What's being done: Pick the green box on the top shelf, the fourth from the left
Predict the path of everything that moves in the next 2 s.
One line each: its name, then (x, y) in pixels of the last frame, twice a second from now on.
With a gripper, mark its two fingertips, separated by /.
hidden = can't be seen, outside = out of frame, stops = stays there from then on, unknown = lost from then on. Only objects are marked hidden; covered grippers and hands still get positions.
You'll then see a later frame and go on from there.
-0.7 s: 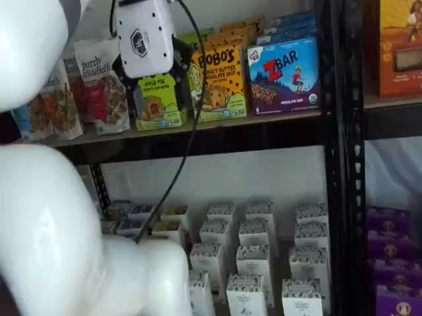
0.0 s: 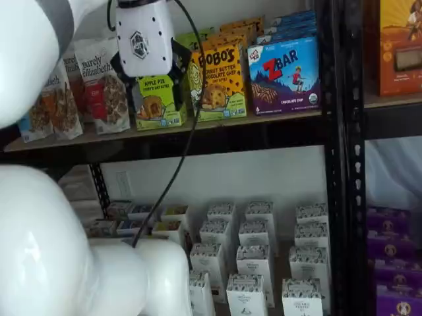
white gripper with black fingers: (133, 115)/(179, 110) (129, 107)/(172, 103) (125, 98)/(164, 95) (121, 88)/(160, 85) (121, 83)/(158, 81)

